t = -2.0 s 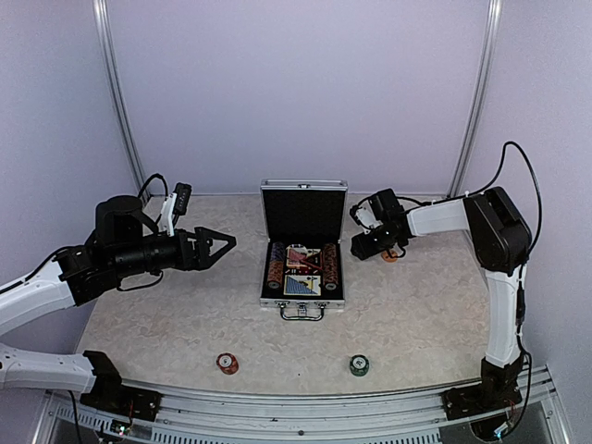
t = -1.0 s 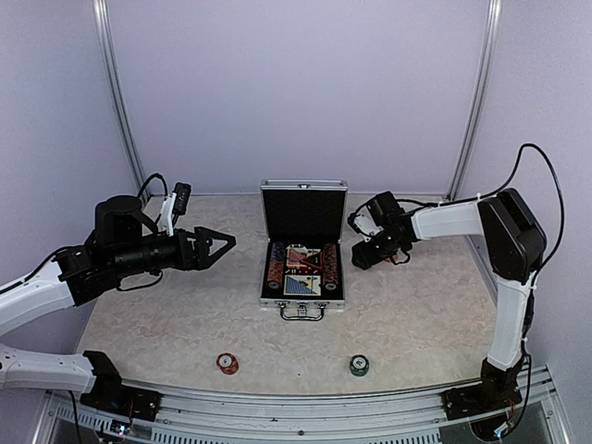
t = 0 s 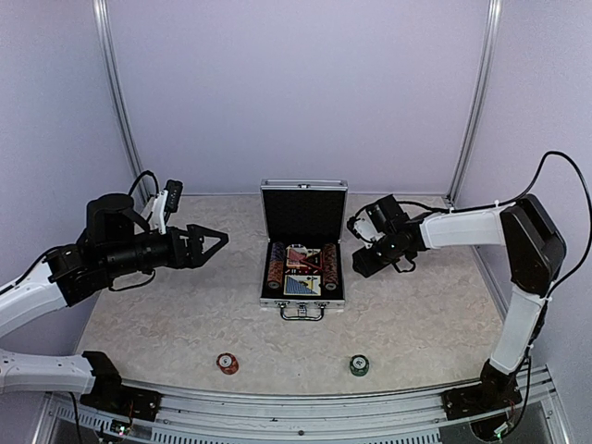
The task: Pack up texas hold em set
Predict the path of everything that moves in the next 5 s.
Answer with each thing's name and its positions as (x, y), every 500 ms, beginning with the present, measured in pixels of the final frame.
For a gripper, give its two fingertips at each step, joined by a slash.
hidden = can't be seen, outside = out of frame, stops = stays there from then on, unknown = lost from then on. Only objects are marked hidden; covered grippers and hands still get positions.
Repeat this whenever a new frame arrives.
robot's right gripper: (354, 268)/(369, 260) (354, 269)/(368, 260) (353, 269)/(367, 261) (347, 270)/(362, 260) (326, 274)/(341, 263) (297, 277)/(311, 265) (287, 284)/(301, 271) (288, 274)/(306, 259) (299, 280)/(312, 268) (306, 278)/(319, 266) (308, 276)/(322, 265)

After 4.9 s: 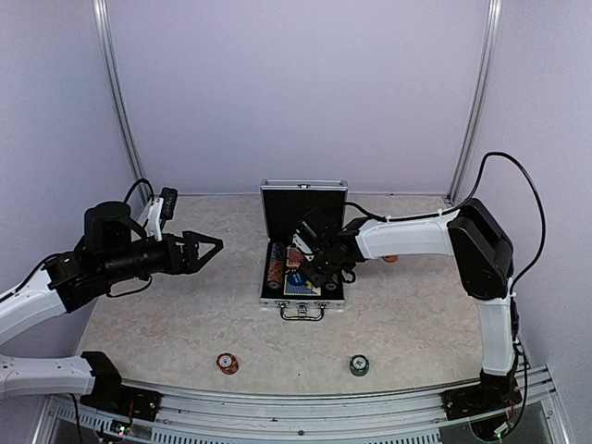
robot's right gripper: (309, 276)/(322, 265) (305, 276)/(318, 266) (305, 273)/(322, 260) (333, 240)/(359, 228) (365, 255)/(393, 249) (376, 255)/(402, 253) (375, 252)/(397, 250) (376, 254)/(398, 251) stops

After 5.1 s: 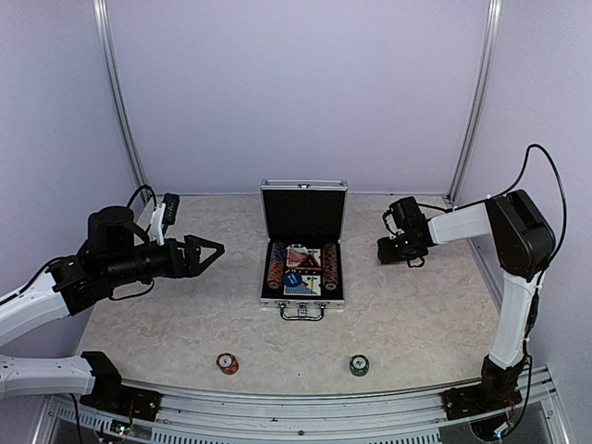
robot's right gripper: (379, 257)/(395, 255) (380, 257)/(394, 255) (380, 260)/(394, 258) (376, 263)/(390, 261) (375, 265)/(389, 262) (371, 265)/(386, 262) (367, 265)/(381, 261) (348, 263)/(363, 257) (363, 273)/(387, 266) (379, 280)/(404, 275) (377, 290)/(401, 284)

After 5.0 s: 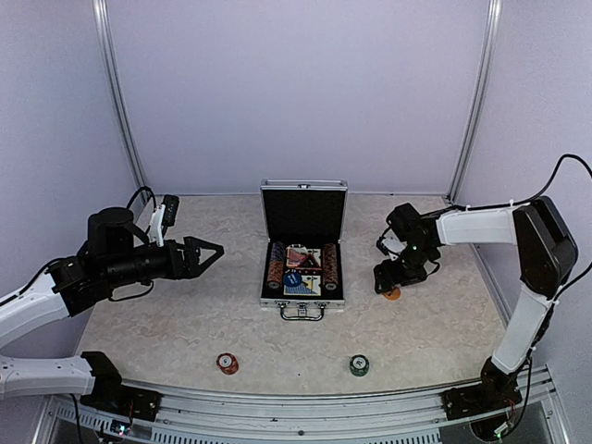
orange round button: (391, 292) (391, 292) (391, 292) (392, 292) (385, 284) (372, 270) hidden hidden hidden (314, 279) (313, 279)
robot's left gripper: (199, 251)/(222, 249) (199, 251)/(221, 249) (199, 251)/(221, 249) (198, 251)/(221, 249) (198, 251)/(221, 249) (198, 251)/(221, 249) (198, 250)/(220, 248) (197, 250)/(220, 248) (197, 249)/(219, 247) (196, 251)/(219, 249) (210, 286)/(239, 291)
robot's right gripper: (377, 290)/(402, 284) (381, 295)/(401, 288) (383, 294)/(401, 287) (384, 294)/(398, 288) (383, 287)/(397, 281) (348, 263)/(363, 255) (313, 272)/(328, 263) (301, 279)/(315, 269) (304, 283)/(319, 271) (302, 281)/(321, 266) (306, 257)/(337, 236)

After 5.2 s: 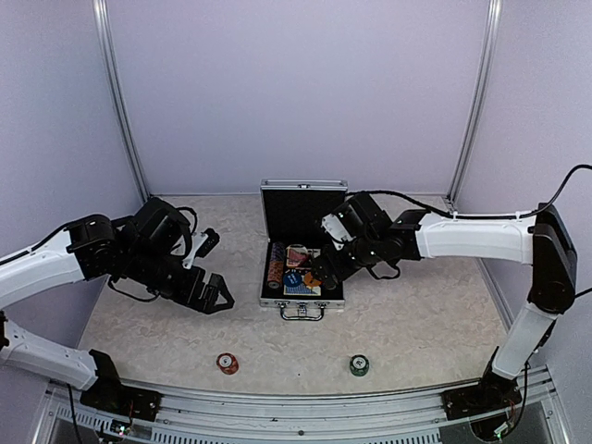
robot's left gripper: (200, 295)/(232, 305) (200, 334)/(234, 356) (216, 351)/(247, 371) (217, 357)/(242, 375) (217, 361)/(239, 377) (218, 362)/(237, 376) (220, 363)/(236, 375) (221, 364)/(234, 374) (221, 364)/(234, 374) (228, 363)/(241, 374) (238, 360)/(250, 371)
robot's right gripper: (312, 274)/(343, 255) (331, 287)/(361, 269) (333, 280)/(363, 261) (335, 281)/(364, 262) (335, 281)/(364, 262) (334, 281)/(363, 262) (334, 281)/(363, 263) (333, 280)/(362, 261) (332, 282)/(360, 263) (320, 288)/(346, 273) (314, 295)/(336, 289)

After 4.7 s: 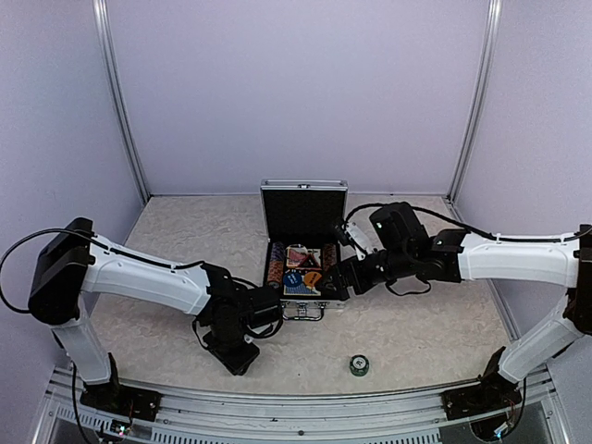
robot's left gripper: (231, 362)/(243, 373) (242, 357)/(254, 368) (248, 352)/(259, 364) (251, 347)/(263, 358) (255, 342)/(267, 354) (257, 339)/(269, 351) stops
robot's right gripper: (316, 287)/(341, 274) (315, 300)/(334, 296) (313, 308)/(326, 310) (305, 316)/(315, 322) (295, 322)/(303, 331) (284, 320)/(290, 333) (275, 323)/(280, 337) (269, 326)/(273, 340) (269, 324)/(271, 339) (267, 323)/(269, 338) (263, 323)/(265, 336)

